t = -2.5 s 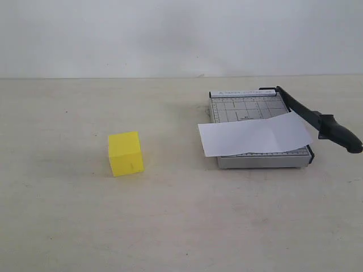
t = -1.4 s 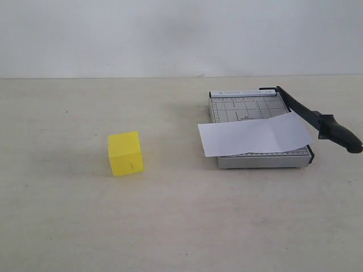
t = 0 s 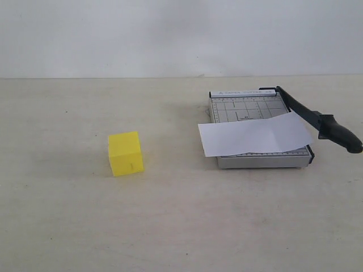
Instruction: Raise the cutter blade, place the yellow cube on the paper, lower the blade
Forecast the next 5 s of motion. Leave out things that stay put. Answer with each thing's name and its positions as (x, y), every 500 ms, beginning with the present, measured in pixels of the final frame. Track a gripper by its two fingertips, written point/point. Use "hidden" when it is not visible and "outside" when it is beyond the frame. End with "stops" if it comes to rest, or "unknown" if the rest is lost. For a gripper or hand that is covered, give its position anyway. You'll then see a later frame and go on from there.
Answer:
robot's right gripper: outside outside outside outside outside (362, 78)/outside (344, 110)/outside (337, 121)/outside (335, 124)/outside (330, 131)/outside (337, 136)/(354, 138)

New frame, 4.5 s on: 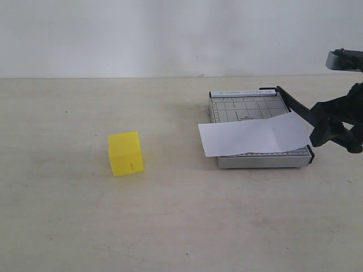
black cutter blade arm: (322, 122) (322, 122) (323, 118) (326, 104) stops
robot's left gripper: outside outside outside outside outside outside outside outside outside (104, 112)/(105, 114) (119, 116)/(120, 118)
robot's right gripper: (330, 131)/outside (337, 136)/(354, 138) (338, 128)/(355, 130) (344, 104)/(360, 106) (332, 90)/outside (344, 101)/outside outside (358, 109)/(358, 109) (357, 131)/(357, 131) (349, 143)/(349, 143) outside

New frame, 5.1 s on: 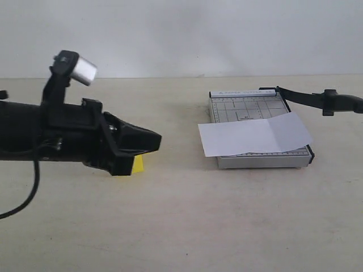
white paper strip: (256, 136) (256, 136) (256, 136) (256, 136) (256, 136) (257, 136) (259, 135) (259, 135) (259, 135) (267, 135) (271, 134)
robot's left gripper: (130, 122)/(131, 124) (177, 120)/(178, 122) (187, 103)/(188, 105) (202, 116)/(203, 118) (199, 117)/(200, 119) (201, 119)/(202, 120) (206, 115)/(207, 116) (204, 98)/(204, 100) (199, 114)/(200, 116) (206, 117)/(206, 119) (211, 110)/(211, 111)

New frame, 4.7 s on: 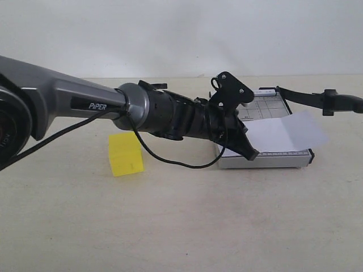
yellow cube: (125, 154) (125, 154) (125, 154) (125, 154) (125, 154) (125, 154) (125, 154) (125, 154) (125, 154) (125, 154) (135, 152)
robot's left gripper: (209, 114)/(210, 116) (211, 108)/(212, 109) (174, 89)/(174, 91) (70, 48)/(97, 82) (47, 87)/(82, 116) (86, 101)/(122, 121) (87, 102)/(125, 121) (81, 100)/(119, 121) (81, 111)/(118, 133) (81, 129)/(116, 152) (98, 128)/(124, 145)

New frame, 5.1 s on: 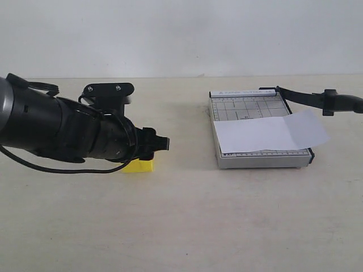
yellow cube: (137, 152) (167, 118) (152, 142) (138, 165) (136, 168) stops
robot's left gripper: (98, 128)/(124, 145) (123, 82)/(148, 101) (174, 68)/(176, 70) (155, 46)/(171, 63) (90, 106)/(113, 138) (83, 104)/(103, 139) (88, 96)/(108, 139) (95, 118)/(113, 162) (97, 122)/(117, 163) (94, 119)/(112, 162) (105, 129)/(120, 170)

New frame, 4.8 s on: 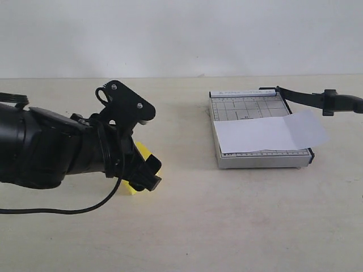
yellow cube: (136, 168) (135, 167) (135, 166) (130, 167) (125, 168) stops
robot's left gripper: (102, 120)/(119, 162) (105, 131)/(120, 172) (106, 134)/(118, 176) (106, 136)/(116, 168) (128, 99)/(129, 101) (98, 75)/(124, 119) (62, 87)/(97, 129) (68, 103)/(106, 139) (70, 131)/(105, 167) (87, 131)/(120, 165) (90, 132)/(121, 166)

